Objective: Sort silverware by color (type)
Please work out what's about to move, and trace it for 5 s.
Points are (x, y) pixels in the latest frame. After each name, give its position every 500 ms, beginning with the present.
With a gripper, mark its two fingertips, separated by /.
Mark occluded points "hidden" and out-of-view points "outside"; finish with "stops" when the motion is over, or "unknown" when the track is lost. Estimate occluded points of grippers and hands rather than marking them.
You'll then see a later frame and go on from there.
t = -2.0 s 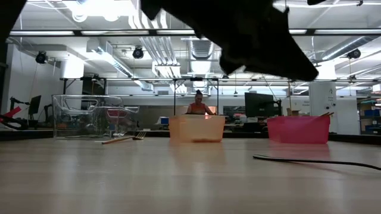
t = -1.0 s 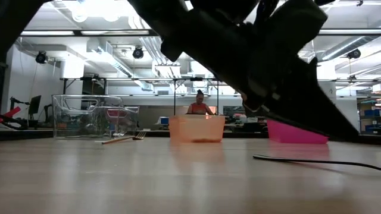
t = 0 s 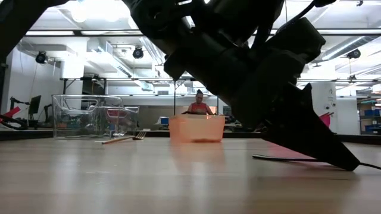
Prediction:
black fork: (324, 162) (317, 161) (311, 159) (301, 129) (266, 99) (216, 60) (157, 61) (116, 77) (101, 96) (97, 101) (98, 102)
robot's left gripper: (343, 163)/(351, 167) (339, 168)/(340, 168) (335, 160)/(335, 160) (319, 131)/(319, 131) (278, 95)/(278, 95) (222, 53)/(222, 53) (160, 58)/(160, 58) (120, 77)/(120, 77) (103, 98)/(103, 98) (97, 103)/(97, 103) (98, 103)/(98, 103)

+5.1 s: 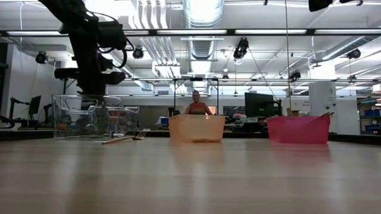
black fork: (99, 102) (96, 109) (95, 115) (93, 122) (93, 127) (92, 134) stops
robot's left gripper: (98, 103)/(98, 103) (97, 110)/(97, 110) (94, 119)/(94, 119) (93, 124)/(93, 124) (93, 123)/(93, 123) (92, 123)/(93, 123) (95, 125)/(96, 126) (110, 113)/(111, 113) (109, 113)/(110, 113) (104, 114)/(105, 114) (104, 116)/(106, 116)
robot's right gripper: outside outside outside outside outside outside outside outside outside outside (277, 17)/(277, 18)

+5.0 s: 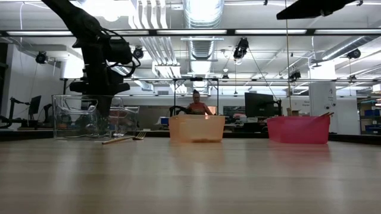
robot's left gripper: (104, 116)/(106, 116) (98, 123)/(99, 123) (100, 122)/(102, 122) (97, 122)/(98, 122) (94, 124)/(100, 125) (94, 124)/(100, 125) (102, 124)/(104, 125) (106, 116)/(110, 117) (100, 120)/(105, 120) (101, 122)/(106, 122) (95, 128)/(100, 128)
robot's right gripper: (277, 17)/(277, 18) (269, 25)/(269, 25) (270, 29)/(270, 30) (268, 23)/(268, 23) (266, 15)/(266, 15) (261, 19)/(262, 19) (259, 28)/(260, 27) stops

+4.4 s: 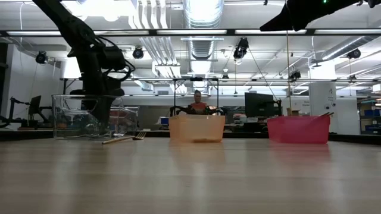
robot's left gripper: (101, 122)/(106, 122) (96, 126)/(102, 127) (91, 132)/(96, 133) (90, 134)/(96, 135) (90, 135)/(94, 136) (95, 134)/(96, 134) stops

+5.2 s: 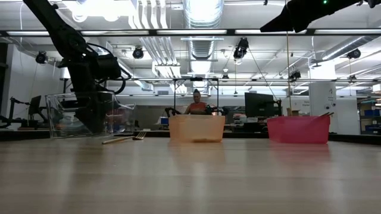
robot's left gripper: (95, 135)/(99, 135) (95, 135)/(98, 135) (95, 135)/(98, 135) (97, 134)/(97, 134) (95, 128)/(95, 128) (95, 128)/(96, 128) (94, 128)/(96, 128) (108, 119)/(111, 119) (121, 98)/(124, 98) (148, 61)/(150, 60) (160, 50)/(162, 48)
robot's right gripper: (260, 31)/(261, 30) (260, 31)/(261, 30) (260, 31)/(261, 30) (260, 31)/(261, 30) (260, 31)/(261, 30) (260, 32)/(261, 31) (261, 32)/(261, 31) (261, 32)/(261, 31) (260, 31)/(261, 31) (261, 34)/(262, 35) (261, 56)/(262, 57)

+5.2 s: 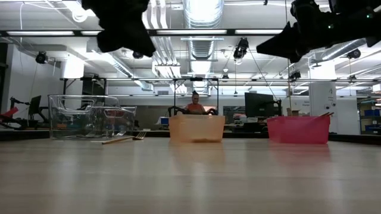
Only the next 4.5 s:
gold fork: (125, 139) (125, 139) (125, 139) (125, 139) (125, 139) (125, 139) (125, 139) (125, 139) (134, 139) (141, 140)
robot's left gripper: (153, 53)/(155, 50) (132, 47)/(133, 44) (125, 53)/(125, 50) (119, 66)/(120, 64) (114, 67)/(115, 66) (114, 56)/(116, 55) (119, 39)/(121, 38) (119, 38)/(121, 37) (119, 38)/(121, 37) (118, 23)/(119, 24)
robot's right gripper: (257, 50)/(257, 52) (227, 52)/(228, 54) (195, 66)/(197, 68) (177, 94)/(179, 94) (143, 106)/(146, 105) (115, 111)/(119, 110) (112, 111)/(116, 111) (96, 135)/(100, 134) (113, 146)/(116, 145) (159, 119)/(162, 118)

